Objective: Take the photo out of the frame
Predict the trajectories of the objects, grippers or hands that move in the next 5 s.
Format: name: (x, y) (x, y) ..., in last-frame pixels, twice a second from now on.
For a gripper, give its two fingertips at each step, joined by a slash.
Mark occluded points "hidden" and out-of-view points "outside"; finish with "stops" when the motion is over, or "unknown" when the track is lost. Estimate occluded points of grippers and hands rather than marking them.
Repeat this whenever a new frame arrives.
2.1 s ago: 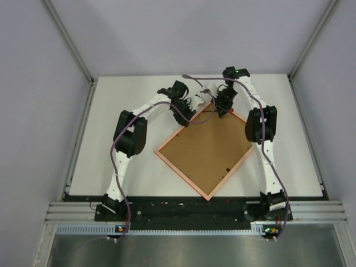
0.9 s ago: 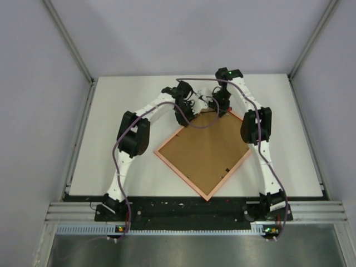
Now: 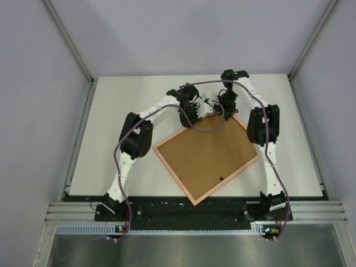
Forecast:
red-handled screwdriver: (224, 113) (230, 113) (231, 112) (231, 110) (231, 104) (235, 101) (241, 114) (251, 128) (239, 135) (220, 141) (210, 144)
robot's left gripper: (190, 125)/(191, 128) (194, 124)/(195, 128) (194, 123)/(195, 127) (194, 121)/(195, 124) (189, 120)/(190, 123) (181, 96)/(188, 106) (169, 106)/(177, 115) (175, 111)/(183, 119) (168, 114)/(176, 121) (163, 123)/(171, 130) (163, 129)/(171, 137)
robot's right gripper: (226, 120)/(226, 117) (231, 118)/(232, 116) (233, 117)/(234, 114) (233, 115)/(233, 112) (227, 111)/(228, 109) (233, 104)/(234, 102) (238, 118)/(239, 116) (252, 132)/(254, 130) (240, 144)/(241, 142) (218, 148)/(218, 145) (212, 147)/(212, 144)

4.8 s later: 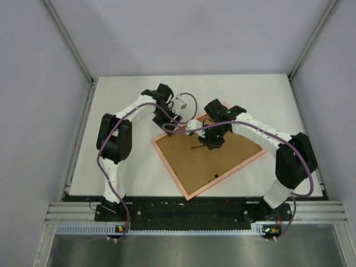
pink picture frame with brown backing: (208, 148) (208, 148) (208, 148) (208, 147) (206, 145) (205, 141) (206, 141) (206, 138) stops
red-handled screwdriver: (207, 145) (221, 144) (213, 145) (194, 147) (188, 151) (184, 150) (184, 151) (187, 155) (192, 142) (210, 129) (224, 116)
robot's left gripper: (163, 129)/(171, 135) (162, 131)/(170, 138) (164, 133)/(171, 140) (168, 130)/(172, 135) (170, 125)/(172, 128) (171, 120)/(173, 123) (171, 120)/(173, 122) (170, 119)/(172, 121) (170, 118)/(172, 121) (170, 119)/(176, 124) (169, 119)/(176, 125)
robot's right gripper: (210, 148)/(210, 145) (227, 150)/(227, 146) (216, 150)/(216, 147) (196, 150)/(195, 146) (191, 154)/(190, 151) (188, 152)/(186, 149) (189, 152)/(187, 150) (194, 155)/(192, 153) (194, 143)/(192, 140) (212, 132)/(212, 128) (226, 123)/(227, 120)

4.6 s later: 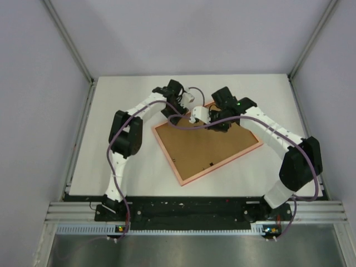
pink picture frame with brown backing: (206, 137) (206, 138) (206, 139) (206, 139) (207, 141) (209, 142) (209, 142) (209, 142) (209, 144) (210, 146) (211, 148)
red-handled screwdriver: (216, 126) (226, 112) (234, 102) (231, 107) (234, 110) (236, 112) (237, 113) (229, 117) (218, 118) (213, 123) (210, 127)
robot's left gripper: (170, 119)/(176, 125) (169, 118)/(175, 124) (168, 116)/(174, 121) (170, 119)/(174, 122) (168, 124)/(174, 128) (184, 94)/(192, 102) (195, 106)/(203, 116) (191, 110)/(198, 116) (190, 117)/(193, 119) (189, 122)/(192, 123) (189, 123)/(192, 124)
robot's right gripper: (216, 130)/(216, 126) (228, 121)/(229, 118) (233, 106)/(236, 104) (227, 112)/(230, 111) (227, 115)/(230, 114) (239, 117)/(242, 117) (236, 118)/(239, 117) (225, 123)/(227, 123) (213, 123)/(215, 124) (209, 129)/(212, 129) (206, 133)/(209, 133)

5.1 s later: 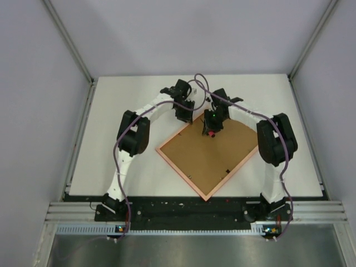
pink picture frame with brown backing: (211, 148) (211, 148) (211, 148) (211, 148) (211, 148) (212, 148) (214, 147) (217, 145) (220, 144) (222, 143) (223, 142)

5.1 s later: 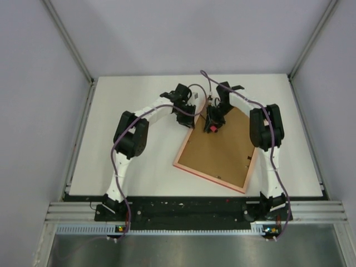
pink picture frame with brown backing: (224, 142) (225, 142) (228, 140) (243, 132) (241, 131) (240, 131) (240, 133) (240, 135) (239, 137) stops
red-handled screwdriver: (210, 124) (212, 121) (215, 116) (230, 108) (225, 110) (223, 106) (224, 110) (226, 114) (227, 118) stops
robot's left gripper: (191, 128)/(194, 129) (193, 127)/(196, 128) (195, 128)/(197, 129) (193, 143)/(193, 143) (193, 120)/(197, 121) (202, 119)/(210, 120) (203, 122)/(211, 123) (209, 124)/(209, 124) (205, 128)/(206, 128) (204, 129)/(206, 129) (203, 131)/(205, 131)
robot's right gripper: (206, 131)/(208, 132) (207, 128)/(210, 129) (211, 123)/(213, 124) (224, 114)/(226, 115) (218, 116)/(220, 117) (217, 111)/(220, 112) (223, 111)/(226, 112) (223, 118)/(226, 119) (220, 124)/(223, 125) (218, 125)/(220, 126) (218, 125)/(220, 126)

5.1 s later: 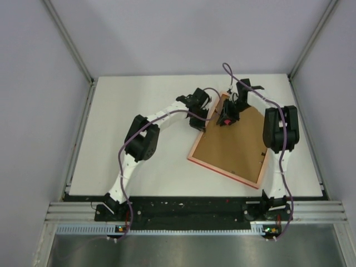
pink picture frame with brown backing: (238, 138) (238, 138) (238, 138) (238, 138) (238, 138) (238, 139) (236, 142) (234, 145) stops
red-handled screwdriver: (224, 118) (223, 117) (222, 115) (223, 114) (223, 113) (224, 113) (237, 106) (250, 98) (237, 102) (224, 111) (219, 121)
robot's left gripper: (203, 131)/(203, 131) (203, 131)/(205, 132) (203, 131)/(205, 131) (203, 130)/(206, 131) (204, 129)/(206, 130) (205, 128)/(208, 129) (206, 128)/(208, 129) (199, 137)/(201, 138) (196, 137)/(201, 138) (199, 126)/(207, 128) (200, 134)/(204, 135)
robot's right gripper: (217, 124)/(220, 125) (216, 123)/(219, 125) (216, 121)/(218, 123) (217, 118)/(220, 120) (219, 119)/(221, 120) (222, 118)/(225, 119) (226, 118)/(229, 118) (253, 104)/(256, 105) (232, 106)/(235, 107) (213, 116)/(215, 117) (214, 127)/(217, 128)

